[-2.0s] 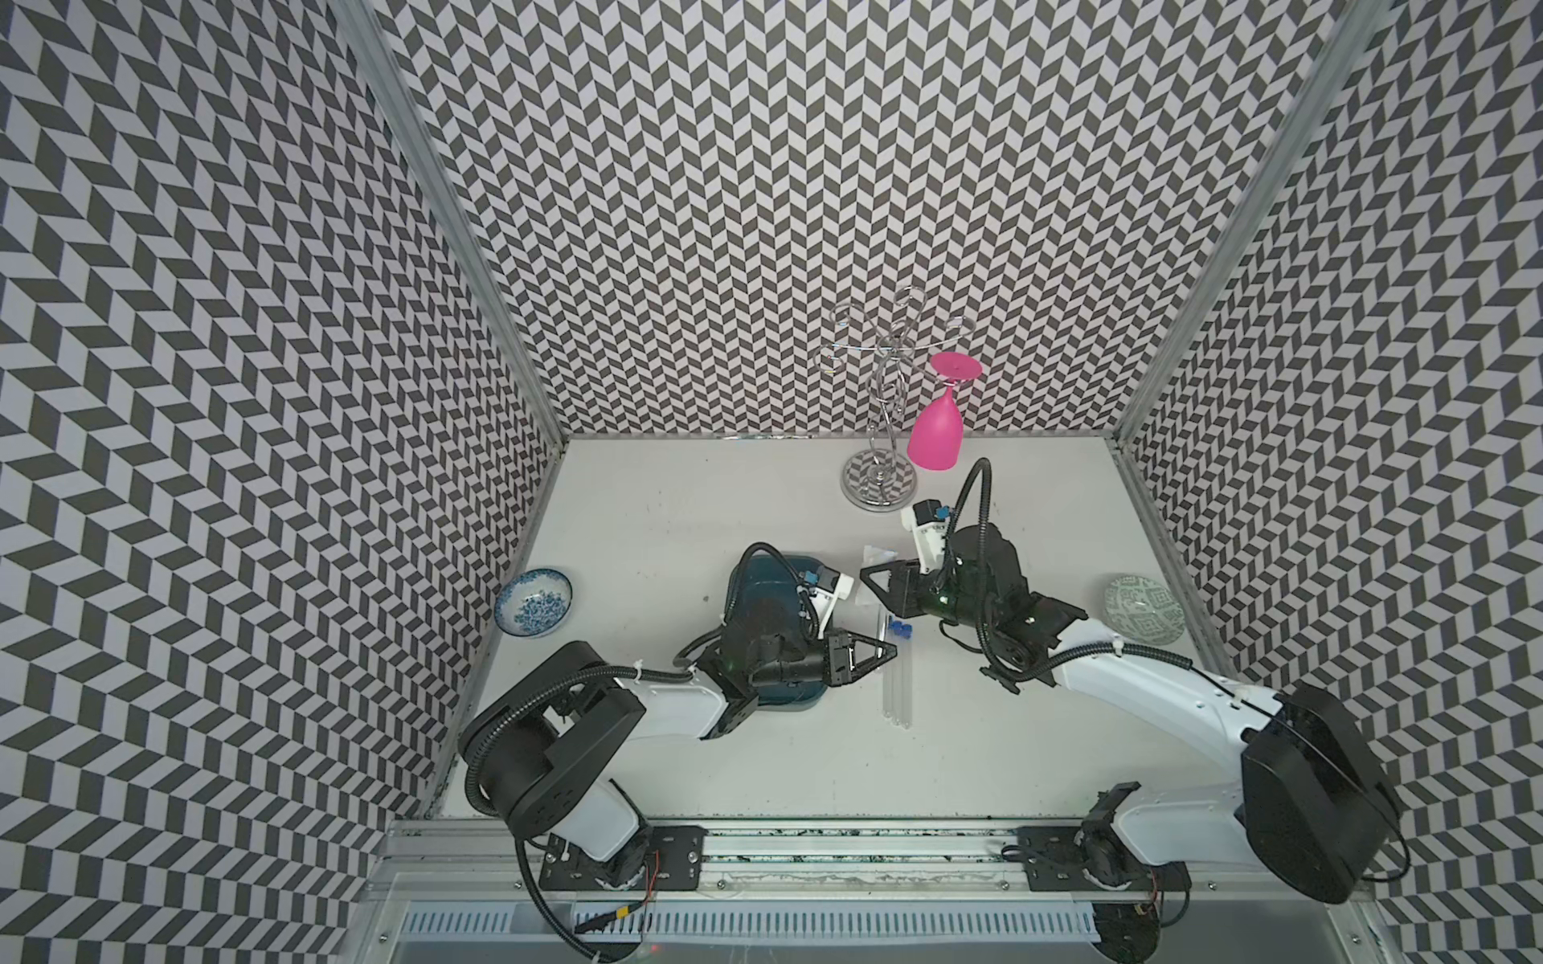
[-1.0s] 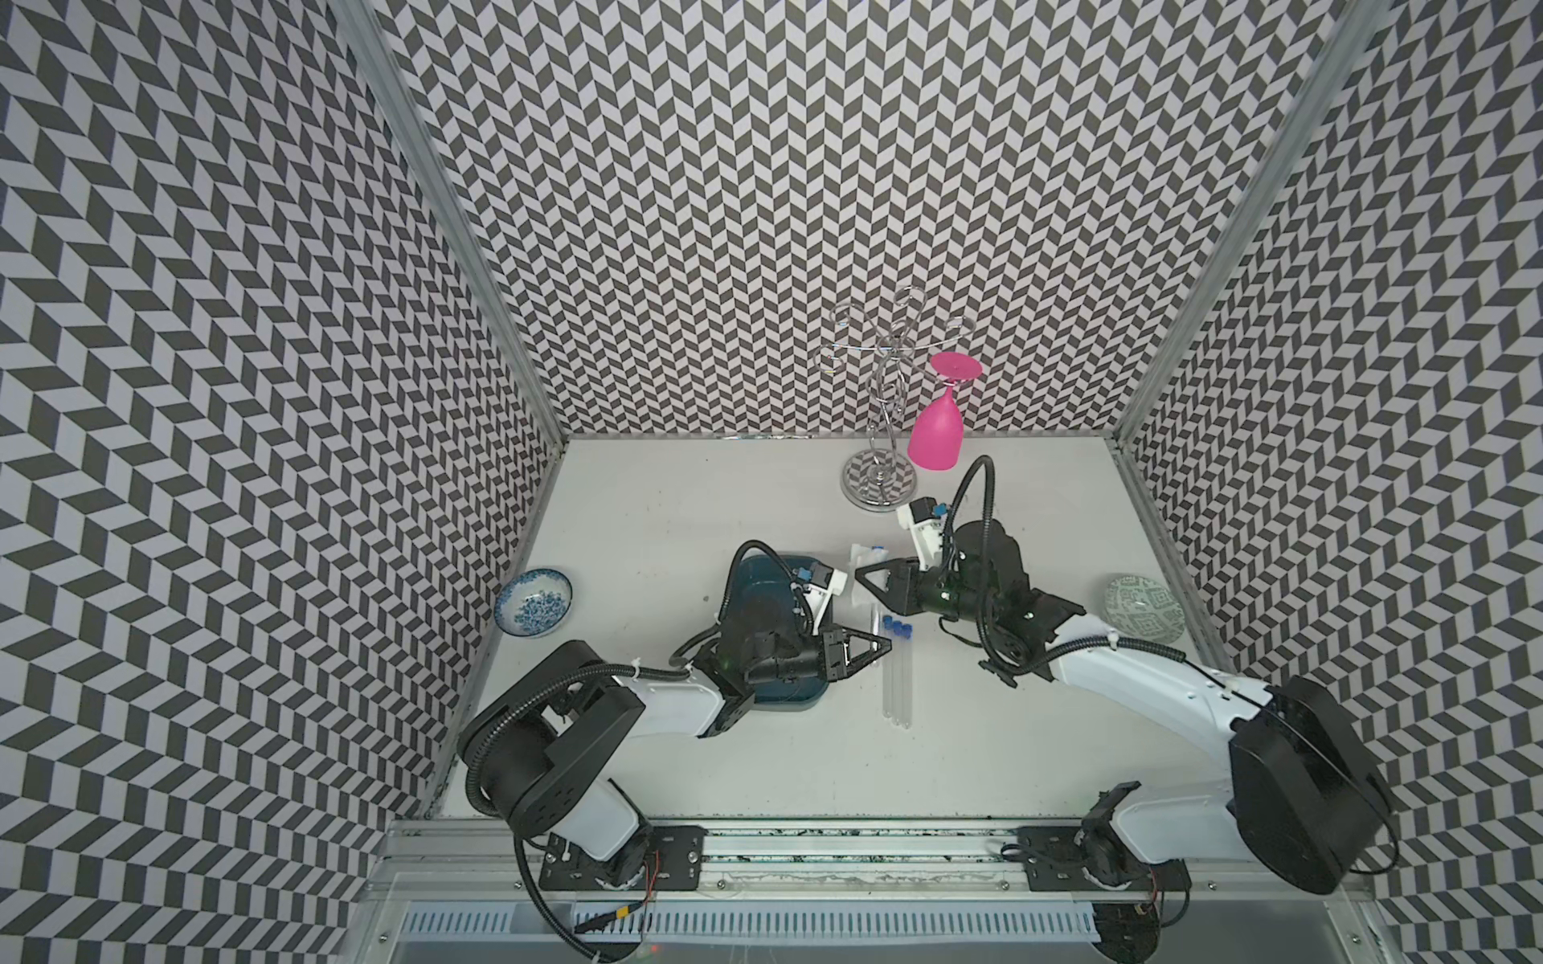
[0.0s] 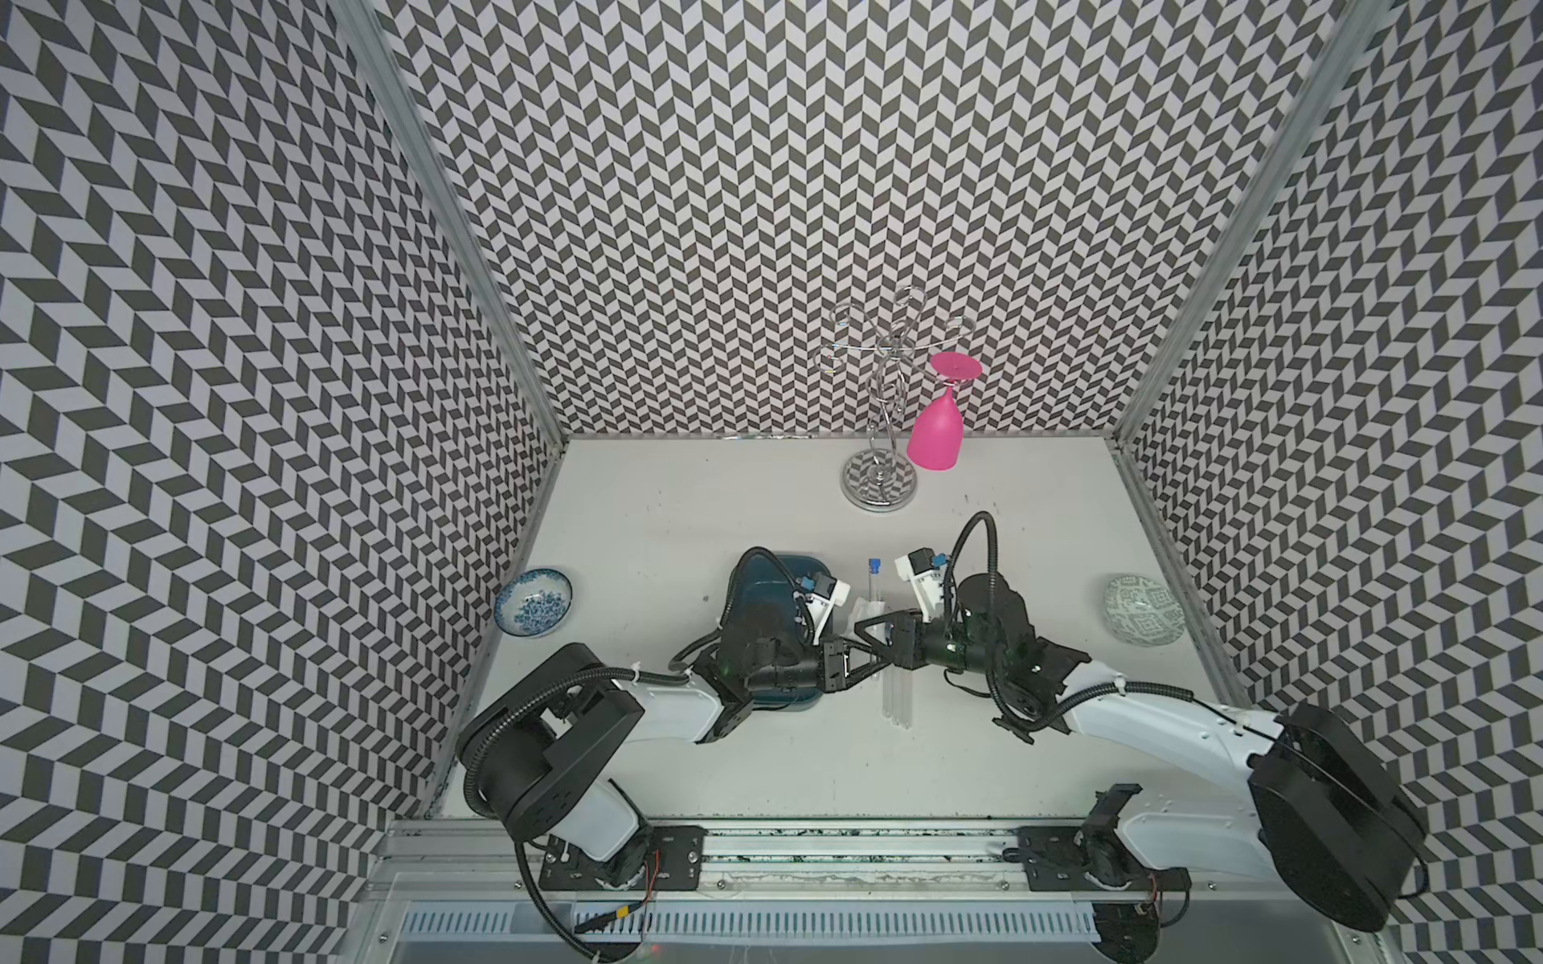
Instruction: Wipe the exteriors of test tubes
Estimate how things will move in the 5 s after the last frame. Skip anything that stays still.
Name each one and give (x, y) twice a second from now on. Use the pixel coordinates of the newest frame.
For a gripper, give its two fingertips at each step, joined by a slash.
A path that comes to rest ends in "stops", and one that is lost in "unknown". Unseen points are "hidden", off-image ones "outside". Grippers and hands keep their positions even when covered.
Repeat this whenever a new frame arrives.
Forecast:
white wipe: (873, 627) (874, 637) (875, 648) (873, 650) (867, 629) (868, 639) (866, 633) (864, 641) (870, 675) (856, 617) (863, 668)
robot's left gripper: (886, 658)/(889, 658) (849, 639)/(863, 642) (847, 582)/(868, 585) (882, 597)/(890, 599) (886, 587)/(890, 588) (879, 582)/(883, 582) (880, 583)/(883, 583) (873, 579)/(876, 580) stops
robot's right gripper: (856, 627)/(862, 626) (854, 619)/(860, 617) (857, 647)/(862, 645) (856, 649)/(861, 647) (848, 625)/(852, 622) (849, 634)/(854, 632) (850, 633)/(856, 630) (842, 621)/(848, 618) (860, 675)/(865, 673) (834, 608)/(839, 605) (846, 667)/(851, 663)

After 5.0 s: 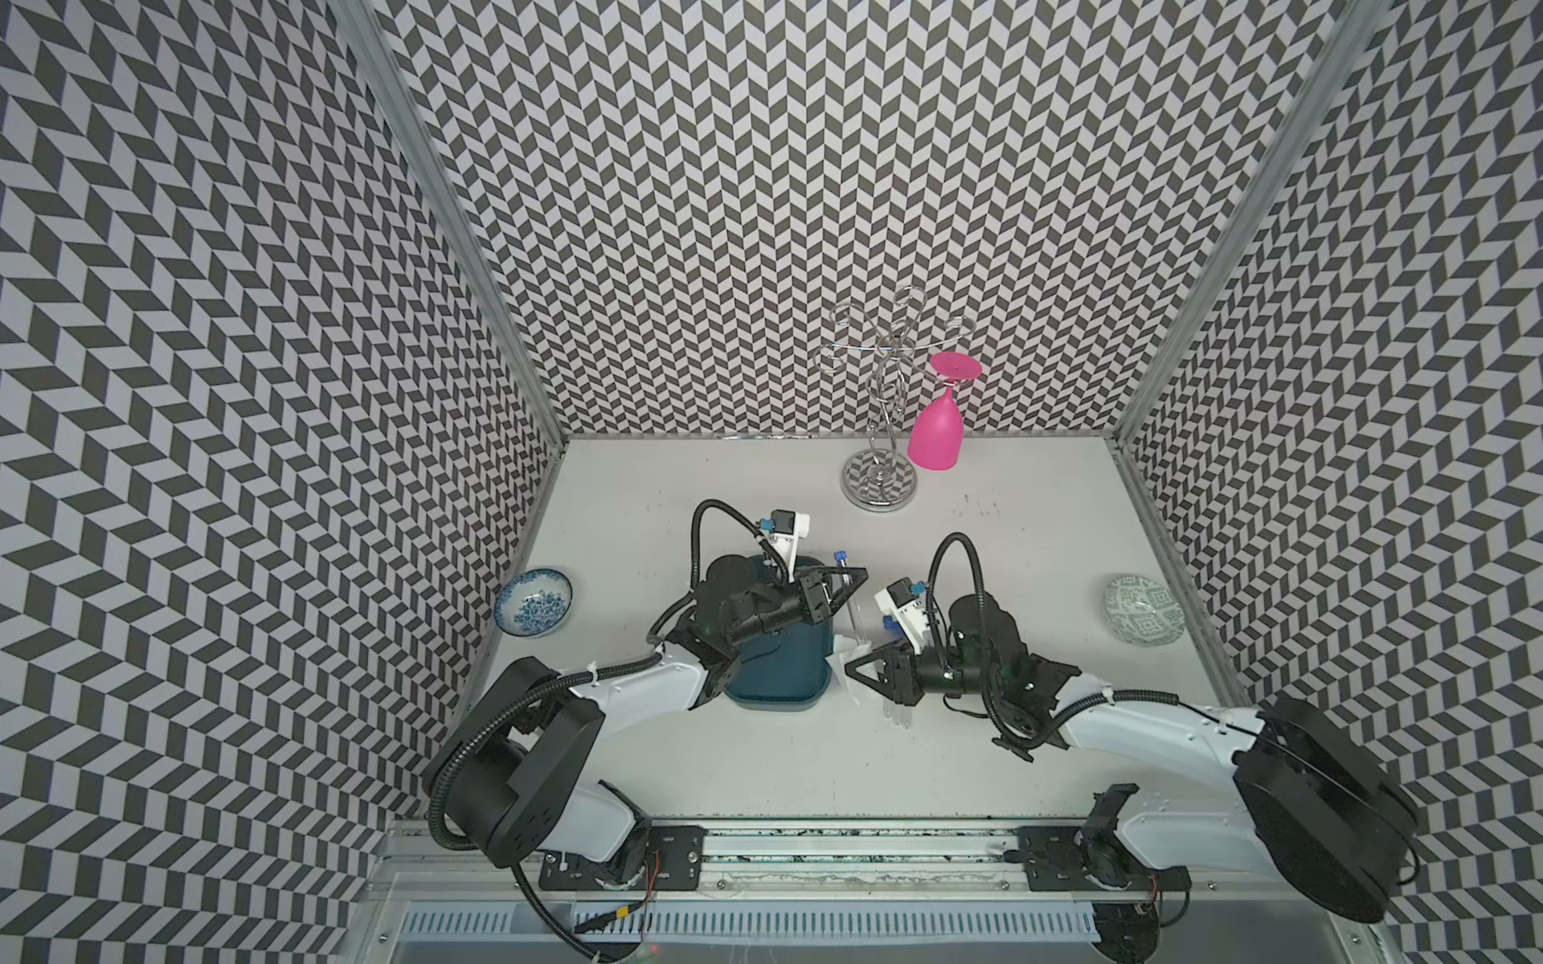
white wipe: (863, 668) (854, 635) (851, 618) (849, 613) (856, 647) (851, 621) (854, 635) (849, 612) (856, 653) (846, 615) (848, 625)
robot's right gripper: (846, 667)/(851, 663) (831, 605)/(837, 601) (842, 656)/(846, 652) (827, 607)/(832, 603) (843, 656)/(847, 653) (829, 602)/(834, 599) (845, 653)/(849, 650) (827, 605)/(832, 602) (843, 651)/(847, 648) (825, 609)/(830, 606) (838, 646)/(842, 643)

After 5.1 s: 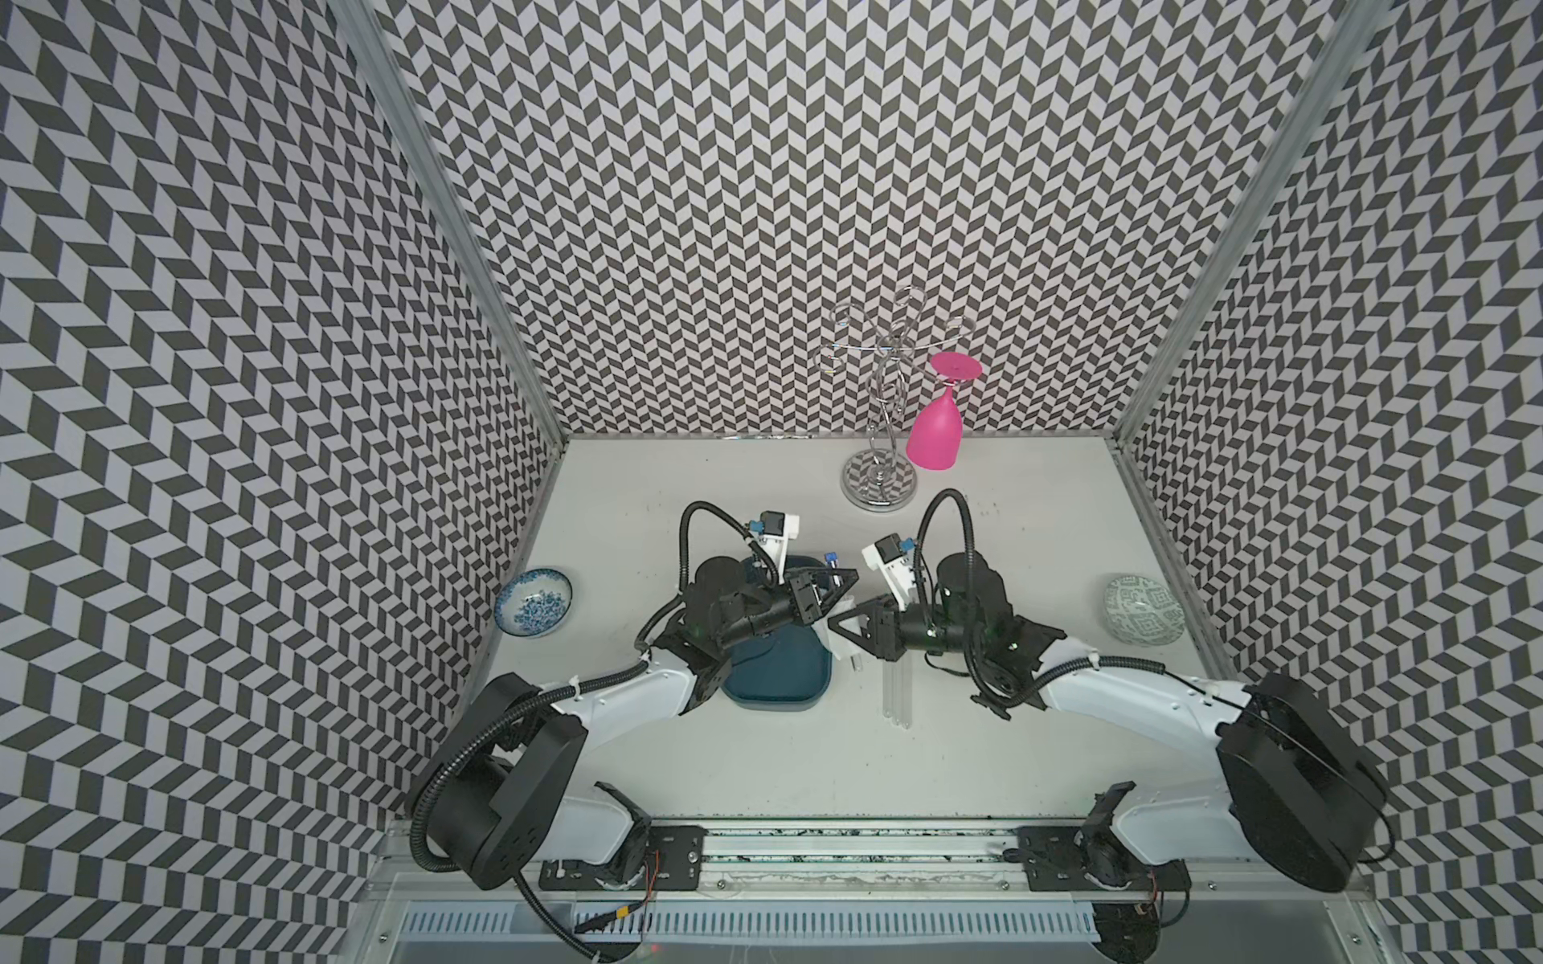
blue-capped test tube: (844, 610) (842, 608) (843, 611) (839, 606) (839, 603) (839, 607) (838, 605) (831, 604) (799, 595) (788, 612) (792, 627)
white wipe: (849, 627) (845, 629) (843, 634) (849, 653) (842, 623) (851, 655) (843, 624) (865, 676) (881, 669) (909, 636) (936, 628)
robot's left gripper: (854, 575)/(857, 575) (853, 576)/(856, 576) (851, 570)/(854, 570) (852, 574)/(854, 575) (849, 569)/(852, 569) (851, 574)/(853, 574) (848, 573)/(851, 573) (841, 571)/(844, 571) (798, 559)/(801, 559) (793, 596)/(799, 596) (804, 601)/(814, 601)
robot's right gripper: (829, 621)/(834, 618) (835, 649)/(840, 645) (818, 606)/(823, 603) (840, 672)/(844, 669) (811, 611)/(817, 607) (835, 655)/(840, 651) (823, 621)/(827, 617) (851, 677)/(856, 674) (868, 669)/(874, 667) (900, 631)/(906, 630) (926, 623)/(934, 625)

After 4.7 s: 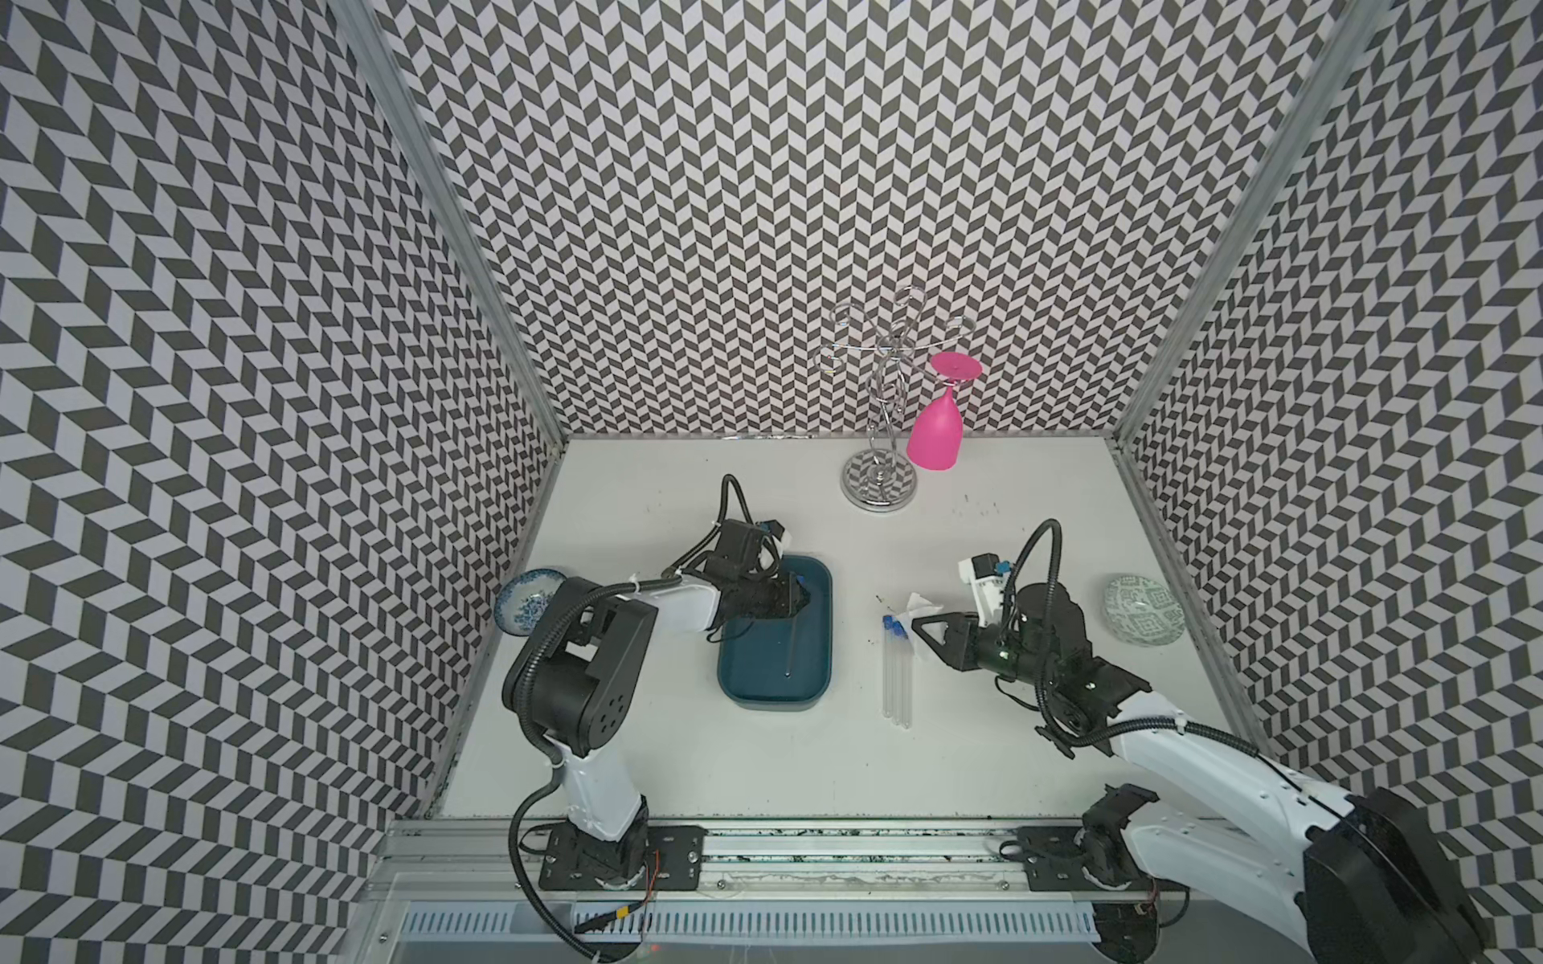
blue-capped test tube: (907, 675) (907, 675) (907, 675) (907, 675) (907, 675) (907, 675) (905, 674) (904, 672) (898, 641) (887, 598) (886, 588)
robot's left gripper: (803, 599)/(810, 599) (804, 601)/(814, 600) (813, 580)/(826, 581) (807, 601)/(820, 602) (793, 611)/(805, 612) (789, 633)/(801, 634) (795, 631)/(808, 632) (796, 635)/(809, 636) (819, 631)/(834, 634) (869, 639)/(882, 643) (894, 638)/(902, 642)
robot's right gripper: (913, 623)/(920, 623) (931, 627)/(939, 629) (927, 611)/(937, 613) (953, 613)/(980, 622) (905, 610)/(926, 611) (898, 646)/(914, 646) (900, 652)/(913, 652) (893, 645)/(901, 645) (889, 624)/(896, 625) (879, 563)/(884, 564) (885, 557)/(889, 558)

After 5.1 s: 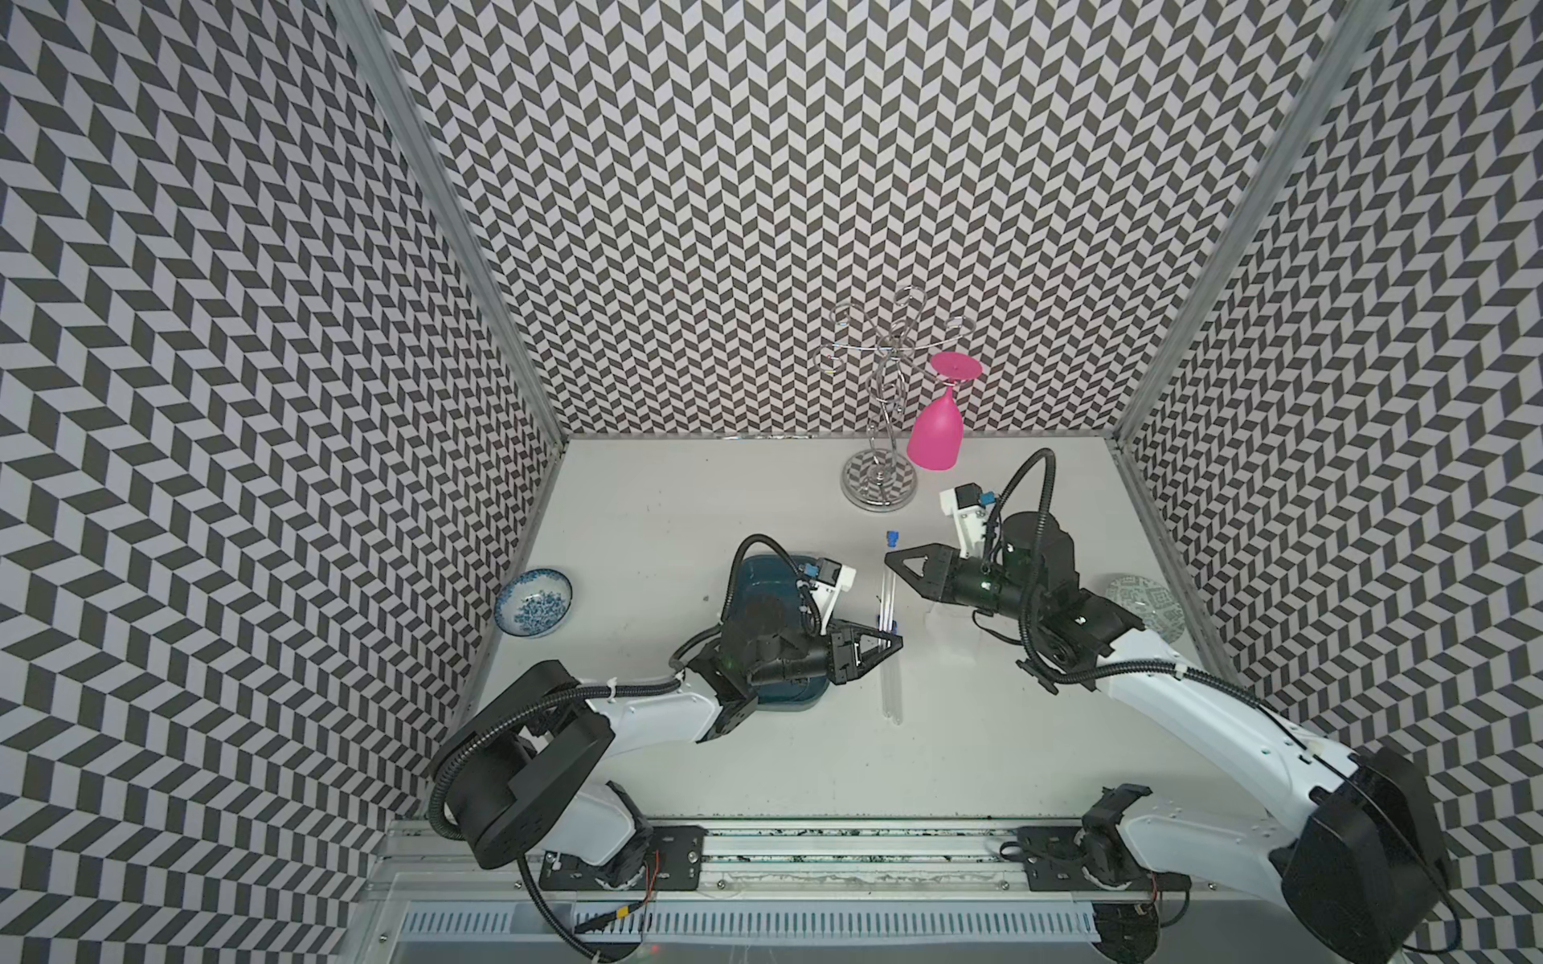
blue-capped test tube: (887, 590) (885, 588) (870, 582) (862, 585) (858, 588) (855, 585) (848, 580) (827, 585) stops
robot's left gripper: (896, 638)/(901, 640) (897, 637)/(900, 638) (883, 632)/(885, 633) (873, 633)/(876, 634) (870, 638)/(873, 639) (869, 636)/(872, 637) (867, 633)/(870, 634) (840, 638)/(843, 638) stops
robot's right gripper: (886, 558)/(890, 559) (887, 561)/(903, 564) (929, 564)/(955, 566) (919, 619)/(941, 617) (931, 631)/(939, 630) (929, 608)/(931, 608) (925, 568)/(928, 568) (948, 610)/(954, 610) (947, 622)/(959, 621) stops

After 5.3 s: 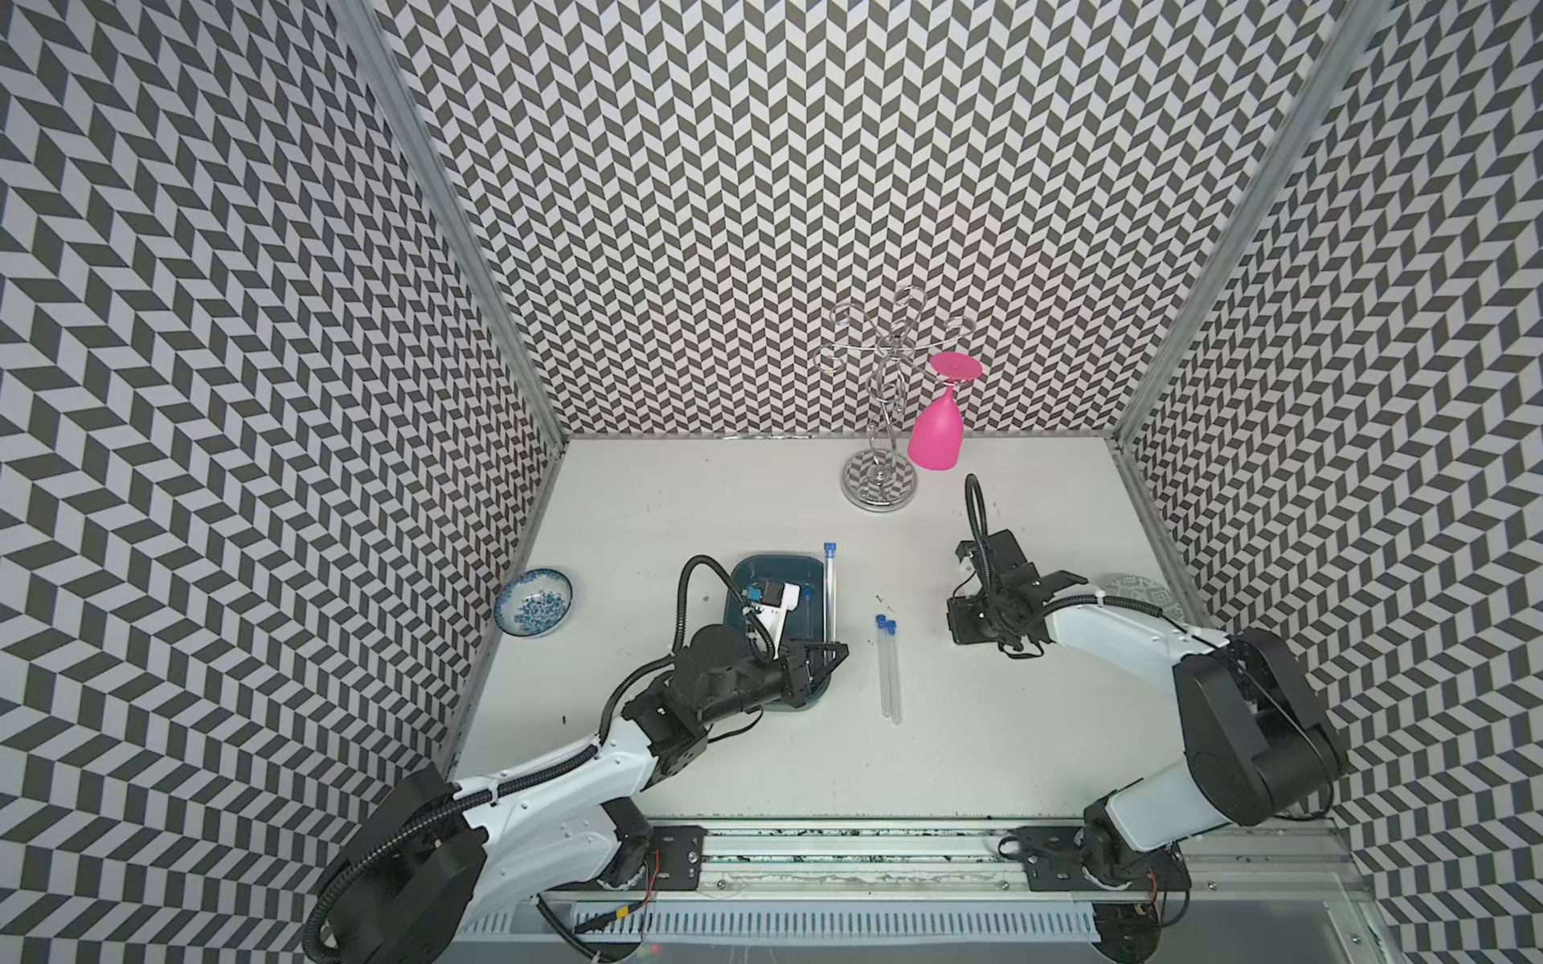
blue-capped test tube: (829, 598) (839, 601) (853, 604) (879, 598) (904, 592) (917, 588) (925, 584) (917, 571) (906, 559) (896, 555) (892, 557)
white wipe: (962, 619) (951, 611) (927, 592) (909, 582) (899, 584) (906, 583) (919, 579) (908, 574) (898, 567) stops
robot's left gripper: (843, 649)/(846, 650) (846, 655)/(849, 656) (859, 656)/(863, 657) (889, 644)/(892, 645) (922, 640)/(925, 641) (933, 645)/(936, 647) (940, 637)/(943, 638) (920, 615)/(923, 616) (916, 612)/(918, 612) (904, 600)/(907, 601) (888, 604)/(891, 604)
robot's right gripper: (949, 626)/(959, 625) (955, 622)/(957, 621) (944, 574)/(946, 574) (928, 553)/(930, 553) (895, 551)/(897, 551) (885, 545)/(887, 545) (874, 524)/(876, 524) (872, 523)/(876, 523) (863, 491)/(883, 490) (886, 531)/(906, 530) (885, 551)/(903, 551)

